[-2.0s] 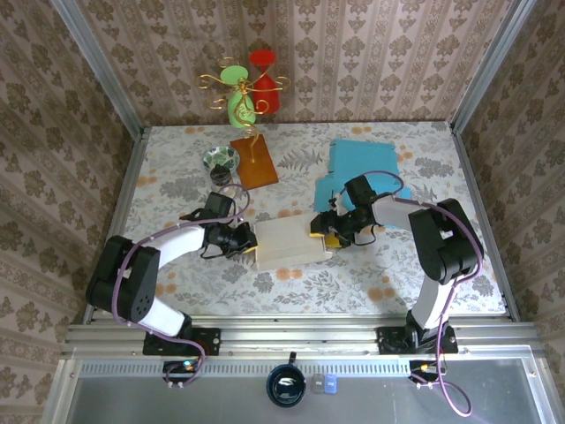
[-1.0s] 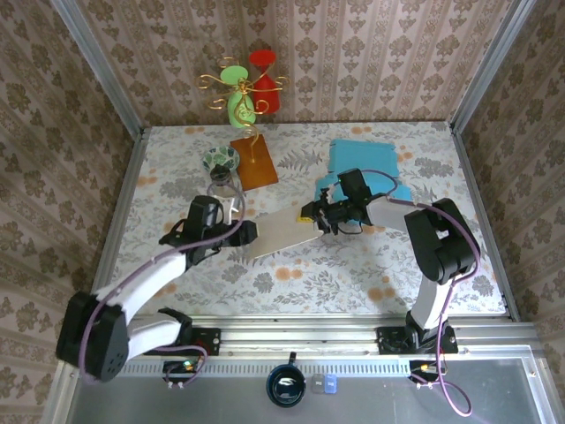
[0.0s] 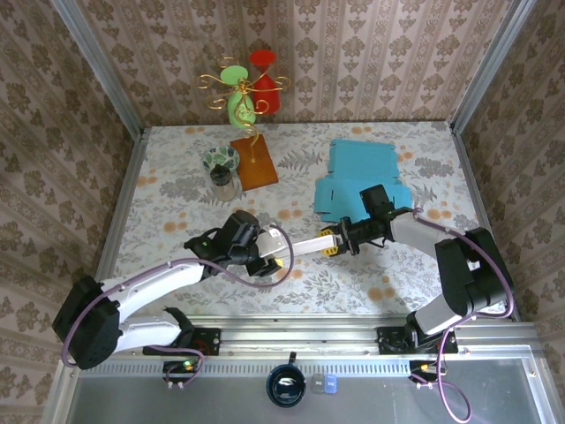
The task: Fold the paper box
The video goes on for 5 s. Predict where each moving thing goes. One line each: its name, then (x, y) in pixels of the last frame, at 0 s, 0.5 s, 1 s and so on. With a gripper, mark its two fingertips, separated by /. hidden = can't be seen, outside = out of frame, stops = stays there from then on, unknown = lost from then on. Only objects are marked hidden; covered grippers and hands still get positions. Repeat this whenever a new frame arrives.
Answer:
robot's left gripper: (272, 243)/(279, 261) (281, 243)/(285, 255) (282, 238)/(286, 248) (281, 239)/(285, 249) (280, 239)/(285, 249) (281, 241)/(284, 248) (284, 241)/(286, 248) (284, 245)/(287, 253) (280, 246)/(282, 253) (277, 249)/(278, 258) (276, 248)/(277, 257)
robot's right gripper: (318, 242)/(321, 251) (329, 240)/(333, 259) (357, 222)/(360, 236) (326, 218)/(331, 229) (324, 222)/(327, 227) (324, 220)/(330, 227) (329, 217)/(340, 221) (347, 222)/(360, 218) (345, 227)/(360, 219) (337, 226)/(349, 218) (338, 232)/(350, 226)

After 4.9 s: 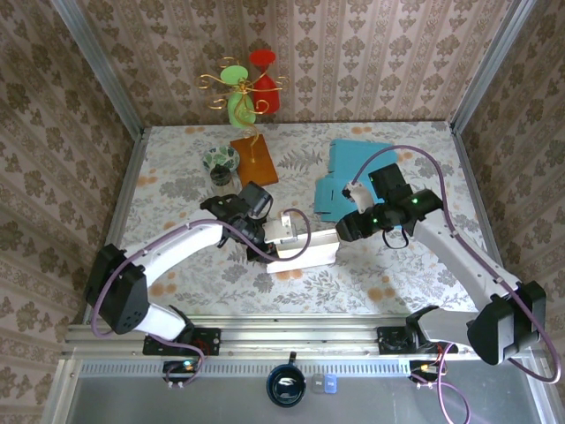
robot's left gripper: (276, 248)/(277, 257) (276, 248)/(277, 257) (276, 248)/(277, 257) (276, 249)/(278, 257) (277, 248)/(278, 256) (277, 248)/(279, 255) (277, 246)/(279, 255) (273, 238)/(279, 251) (266, 230)/(274, 240) (254, 244)/(261, 247) (256, 242)/(261, 245)
robot's right gripper: (338, 231)/(350, 224) (337, 234)/(345, 230) (337, 234)/(340, 232) stops

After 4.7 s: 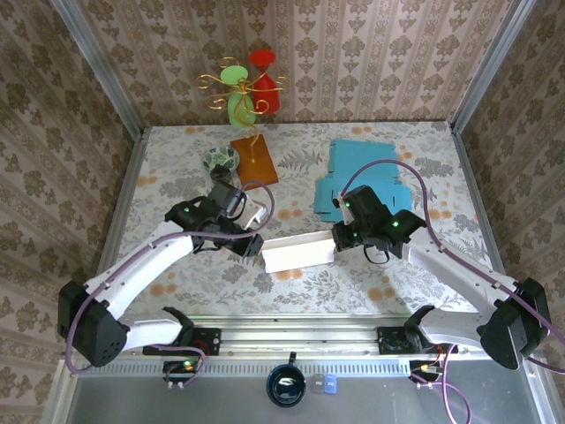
robot's left gripper: (254, 244)/(260, 247) (257, 242)/(260, 244) (258, 243)/(259, 243) (259, 242)/(260, 242) (261, 240)/(261, 240) (262, 240)/(262, 240) (262, 240)/(262, 240) (262, 241)/(263, 241) (262, 245)/(263, 245) (264, 251)/(265, 251) (264, 255)/(264, 255)
robot's right gripper: (336, 234)/(336, 233) (336, 234)/(336, 233) (336, 234)/(336, 233) (336, 234)/(336, 233) (336, 233)/(337, 233) (336, 233)/(337, 233) (336, 233)/(337, 233) (336, 233)/(337, 233) (336, 233)/(337, 233) (342, 224)/(359, 231) (338, 225)/(345, 244)

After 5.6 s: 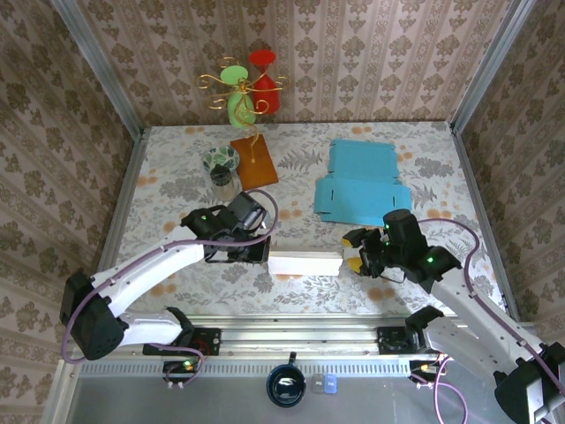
white paper box: (305, 261) (305, 261) (305, 261) (304, 261) (303, 261) (303, 261) (302, 261) (302, 260) (303, 259) (299, 254) (289, 246)
robot's left gripper: (265, 256)/(265, 256) (266, 257)/(266, 257) (262, 258)/(266, 258) (250, 256)/(261, 251) (258, 255)/(266, 250) (260, 257)/(267, 253) (262, 255)/(265, 253) (264, 252)/(264, 252) (264, 251)/(265, 251) (264, 250)/(265, 250) (245, 246)/(251, 241)
robot's right gripper: (342, 242)/(348, 259) (341, 252)/(344, 264) (340, 254)/(342, 261) (339, 255)/(342, 261) (339, 255)/(342, 261) (339, 255)/(342, 261) (339, 256)/(341, 259) (339, 255)/(340, 257) (344, 244)/(348, 273) (333, 237)/(334, 260) (319, 238)/(320, 250)

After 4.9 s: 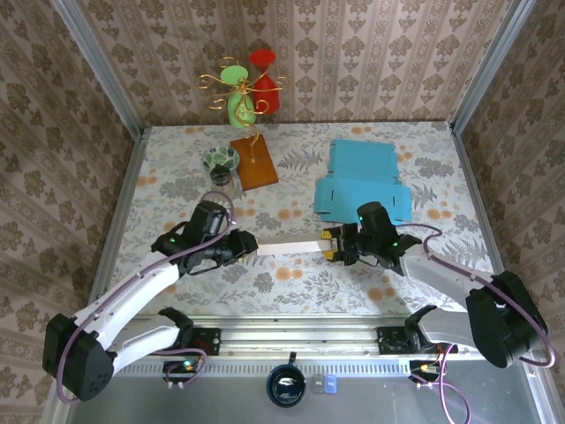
white paper box: (294, 247) (267, 238) (241, 230) (234, 228) (234, 228) (225, 230) (214, 232) (203, 235) stops
robot's left gripper: (250, 250)/(257, 246) (220, 216)/(226, 211) (210, 225)/(216, 221) (195, 241)/(201, 237) (184, 244)/(192, 240) (178, 249)/(187, 246) (178, 255)/(186, 252) (175, 254)/(189, 249) (230, 231)/(239, 228) (301, 219)/(310, 213) (312, 218)/(317, 208)
robot's right gripper: (322, 237)/(323, 250) (284, 217)/(286, 226) (263, 218)/(269, 229) (271, 231)/(285, 248) (259, 204)/(274, 209) (258, 215)/(273, 218) (245, 225)/(255, 226) (235, 229)/(245, 232) (301, 186)/(310, 193) (366, 199)/(374, 210) (372, 214)/(380, 226)

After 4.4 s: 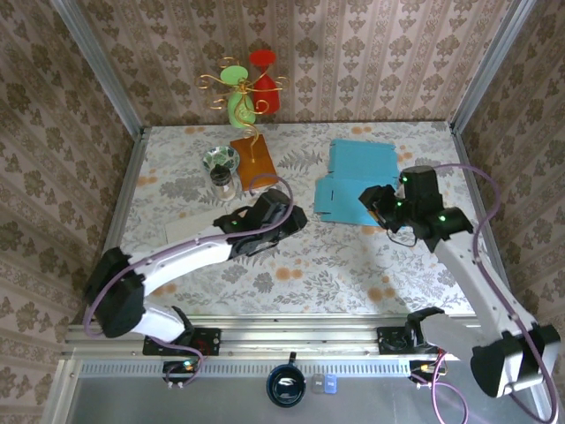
flat blue cardboard box blank: (363, 185) (363, 185) (363, 185) (363, 185) (363, 184) (363, 181) (363, 179) (362, 176) stops
robot's left gripper: (292, 221)/(302, 216) (312, 219)/(318, 209) (315, 216)/(317, 206) (319, 214)/(321, 204) (321, 211)/(322, 204) (322, 208)/(322, 204) (322, 202)/(322, 201) (324, 191)/(323, 190) stops
robot's right gripper: (360, 199)/(368, 209) (371, 211)/(379, 222) (372, 218)/(381, 229) (371, 218)/(379, 229) (370, 218)/(379, 230) (370, 219)/(378, 231) (367, 224)/(375, 237) (368, 208)/(370, 226) (365, 193)/(365, 206) stops

